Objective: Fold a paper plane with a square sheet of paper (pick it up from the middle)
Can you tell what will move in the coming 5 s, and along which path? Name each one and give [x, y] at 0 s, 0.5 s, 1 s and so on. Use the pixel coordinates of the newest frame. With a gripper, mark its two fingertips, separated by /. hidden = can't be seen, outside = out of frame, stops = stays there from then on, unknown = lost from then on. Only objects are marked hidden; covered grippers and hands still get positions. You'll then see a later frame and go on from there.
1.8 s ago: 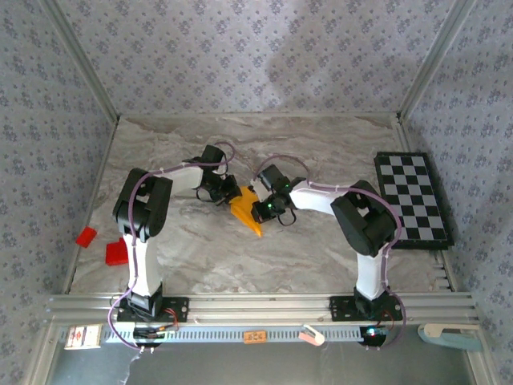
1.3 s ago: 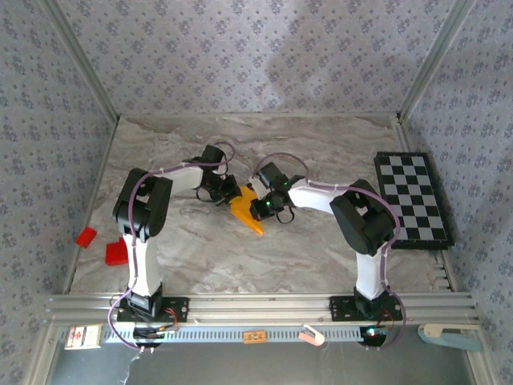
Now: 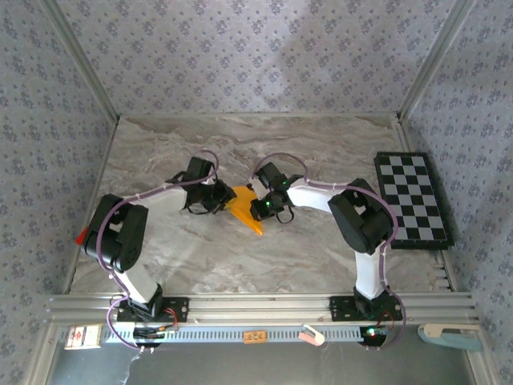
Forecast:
robot's left gripper: [234, 201]/[236, 199] [242, 207]/[243, 205] [243, 209]/[244, 208] [241, 212]/[242, 211] [239, 215]/[240, 213] [238, 217]/[239, 216] stops
robot's right gripper: [255, 216]/[255, 216] [254, 216]/[255, 215] [253, 215]/[254, 215] [253, 216]/[254, 215] [253, 216]/[254, 215] [253, 215]/[254, 215] [252, 215]/[254, 215] [253, 203]/[260, 202] [248, 218]/[250, 218] [248, 224]/[251, 223] [249, 226]/[251, 226]

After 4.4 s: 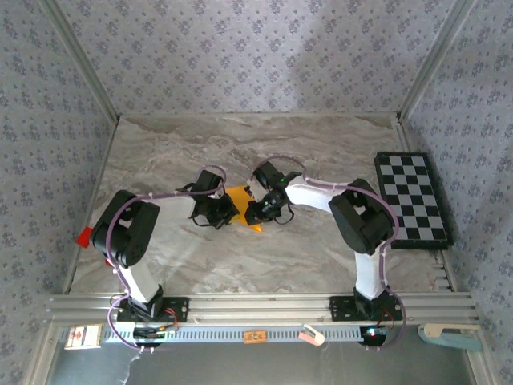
robot's left gripper: [237, 217]/[238, 217] [237, 217]/[238, 217] [237, 217]/[237, 217] [237, 218]/[237, 217] [237, 217]/[237, 217] [237, 217]/[237, 217] [238, 216]/[238, 216] [242, 213]/[245, 210] [247, 220]/[248, 219] [245, 221]/[246, 220] [232, 212]/[234, 212]
robot's right gripper: [248, 223]/[251, 223] [249, 226]/[251, 225] [249, 227]/[251, 227] [253, 232]/[255, 232] [256, 235]/[258, 235] [260, 233]/[262, 232] [252, 225]/[253, 224] [254, 228]/[254, 228] stops

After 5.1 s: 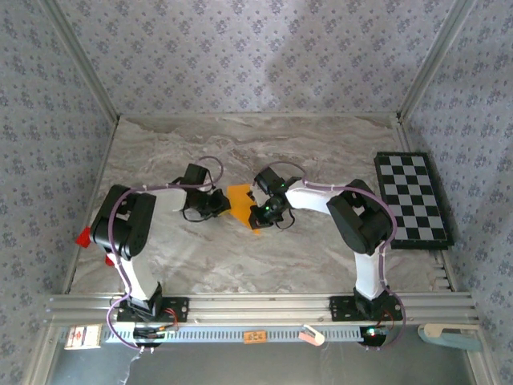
robot's left gripper: [228, 210]/[230, 209] [216, 197]/[220, 195] [210, 192]/[222, 181] [208, 199]/[222, 185] [212, 203]/[227, 189] [228, 208]/[240, 196] [234, 213]/[243, 203] [239, 213]/[244, 207] [242, 210]/[247, 205] [243, 203]/[244, 202] [242, 201]/[242, 201]
robot's right gripper: [254, 229]/[254, 229] [251, 222]/[254, 221] [244, 211]/[249, 210] [249, 217]/[255, 216] [255, 215]/[261, 213] [255, 208]/[261, 208] [258, 210]/[265, 210] [258, 210]/[265, 210] [259, 210]/[265, 210] [258, 209]/[265, 209] [264, 207]/[275, 203]

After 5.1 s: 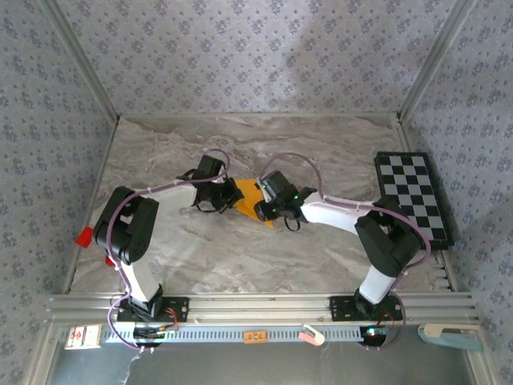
robot's left gripper: [242, 200]/[243, 200] [241, 200]/[241, 200] [241, 200]/[241, 200] [240, 202]/[240, 202] [240, 202]/[240, 202] [240, 202]/[240, 202] [240, 202]/[240, 202] [238, 202]/[239, 200] [222, 189]/[225, 183] [237, 202]/[240, 199] [240, 204]/[243, 200]
robot's right gripper: [260, 210]/[271, 204] [258, 216]/[266, 211] [260, 216]/[266, 212] [261, 217]/[268, 213] [262, 218]/[269, 214] [263, 218]/[266, 216] [260, 216]/[265, 213] [261, 217]/[263, 216] stops

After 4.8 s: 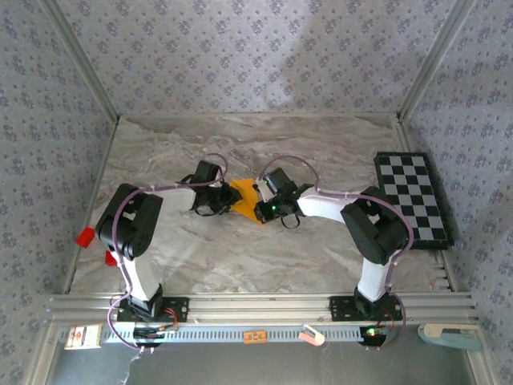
robot's left gripper: [239, 204]/[242, 201] [239, 207]/[242, 203] [240, 207]/[243, 204] [239, 207]/[243, 204] [239, 207]/[243, 204] [237, 207]/[241, 203] [239, 202]/[243, 198] [244, 202]/[248, 198] [246, 205]/[252, 200] stops

